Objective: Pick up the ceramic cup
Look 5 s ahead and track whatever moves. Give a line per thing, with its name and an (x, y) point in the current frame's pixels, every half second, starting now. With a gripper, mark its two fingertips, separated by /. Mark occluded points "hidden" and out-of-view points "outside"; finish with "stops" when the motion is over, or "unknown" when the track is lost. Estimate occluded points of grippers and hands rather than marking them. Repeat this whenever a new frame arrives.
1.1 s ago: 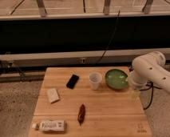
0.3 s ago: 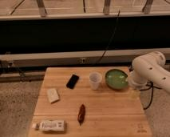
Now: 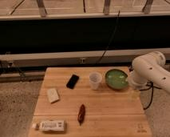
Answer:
robot's right gripper: (131, 99)/(126, 79) (131, 99)/(126, 79) (124, 91)/(118, 73) (119, 89)/(112, 72) (115, 89)/(107, 72) (111, 88)/(102, 73) (108, 89)/(99, 74) (106, 90)/(95, 76) (105, 90)/(95, 76) (104, 90)/(94, 77) (103, 89)/(93, 77)

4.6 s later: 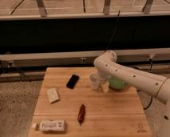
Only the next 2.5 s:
robot's right gripper: (104, 90)/(94, 77) (103, 89)/(93, 77) (102, 88)/(93, 78) (98, 84)/(96, 81) (97, 79)/(96, 78) (97, 78)/(96, 76)

